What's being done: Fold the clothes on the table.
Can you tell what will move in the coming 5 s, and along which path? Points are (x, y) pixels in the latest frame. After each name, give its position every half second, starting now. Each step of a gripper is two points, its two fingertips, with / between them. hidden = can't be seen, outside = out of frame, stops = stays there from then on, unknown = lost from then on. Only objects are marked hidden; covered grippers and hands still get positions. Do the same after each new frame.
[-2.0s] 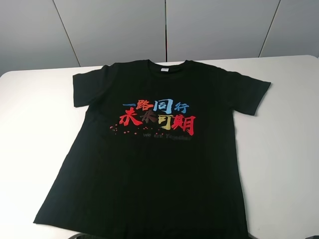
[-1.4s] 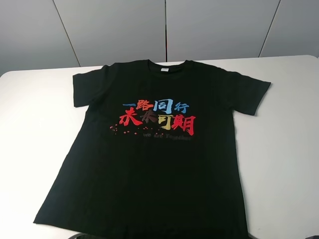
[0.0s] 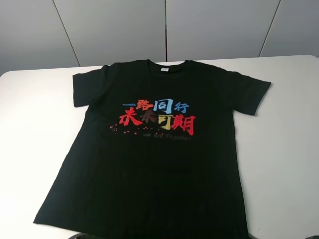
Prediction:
left gripper: outside (77, 67)/(81, 61) (91, 103)/(95, 98) (91, 119)/(95, 116) (96, 120)/(103, 119) (95, 122)/(103, 122) (91, 124)/(99, 123) (88, 125)/(95, 124) (88, 127)/(97, 126) stops
right gripper: outside (261, 79)/(267, 83) (254, 105)/(260, 107) (243, 121)/(249, 123) (237, 126)/(243, 128) (234, 127)/(241, 128) (233, 126)/(240, 127) (232, 126)/(238, 127) (230, 127)/(236, 129) (228, 129)/(234, 131) (224, 134)/(230, 136)

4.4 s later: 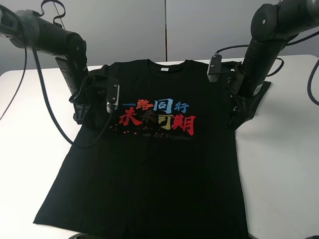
black printed T-shirt: (156, 149) (156, 149) (156, 149) (156, 149) (157, 149) (157, 149) (157, 149) (157, 149) (157, 149) (158, 148) (161, 144)
left gripper: (87, 128)/(98, 127) (87, 128)/(98, 127) (87, 128)/(98, 127) (87, 128)/(98, 127) (87, 128)/(98, 127) (86, 127)/(98, 126) (83, 125)/(98, 124) (80, 123)/(99, 121) (80, 123)/(97, 121) (80, 123)/(95, 120) (81, 120)/(93, 117)
right gripper: (229, 127)/(234, 130) (224, 134)/(231, 136) (220, 134)/(227, 136) (219, 132)/(226, 134) (219, 130)/(226, 132) (219, 129)/(226, 131) (219, 129)/(227, 132) (219, 129)/(227, 132) (221, 128)/(229, 130) (223, 127)/(231, 129) (229, 123)/(235, 126)

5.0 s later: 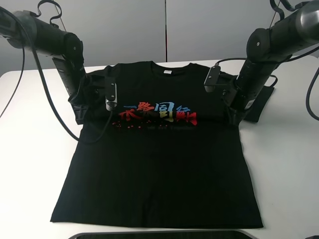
black printed T-shirt: (160, 146) (162, 122) (159, 22) (162, 119) (162, 128) (163, 118) (163, 116) (160, 117) stops
left gripper: (80, 123)/(93, 120) (83, 87)/(92, 83) outside (33, 135)/(57, 141) (46, 135)/(63, 125) (65, 127)/(77, 122) (77, 126)/(87, 120) (81, 104)/(89, 93) (73, 86)/(82, 75) (65, 75)/(75, 65) (66, 75)/(75, 65)
right gripper: (228, 124)/(235, 127) (233, 112)/(239, 115) outside (246, 145)/(252, 149) (238, 123)/(244, 126) (228, 111)/(234, 113) (222, 113)/(228, 116) (214, 92)/(226, 99) (214, 95)/(222, 104) (215, 109)/(221, 119) (213, 113)/(218, 121)

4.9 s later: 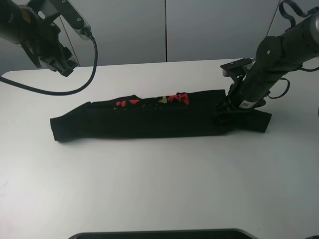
black printed T-shirt: (159, 117) (157, 115) (164, 118) (171, 121) (178, 124) (176, 125) (174, 126) stops
left gripper: (66, 75)/(75, 65) (66, 75)/(75, 64) (62, 68)/(72, 57) (58, 60)/(69, 49) (54, 53)/(65, 41) (54, 53)/(66, 41) (55, 53)/(66, 41) (55, 54)/(66, 42) (56, 54)/(64, 39) (53, 52)/(59, 34) (38, 38)/(43, 23)
right gripper: (214, 115)/(219, 124) (209, 106)/(213, 113) (195, 107)/(199, 115) (181, 109)/(185, 116) (167, 111)/(171, 118) (150, 114)/(154, 122) (134, 116)/(138, 125) (144, 116)/(148, 125) (114, 138)/(118, 147) (123, 133)/(128, 141) (128, 131)/(132, 138)

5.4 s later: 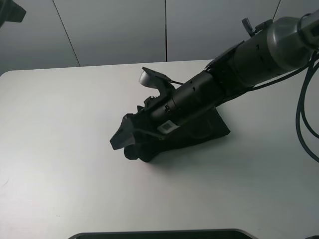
black printed T-shirt: (173, 127) (169, 129) stops
right gripper: (110, 141)/(114, 149) (108, 129)/(112, 137) (165, 78)/(172, 87) outside outside outside outside outside outside outside outside

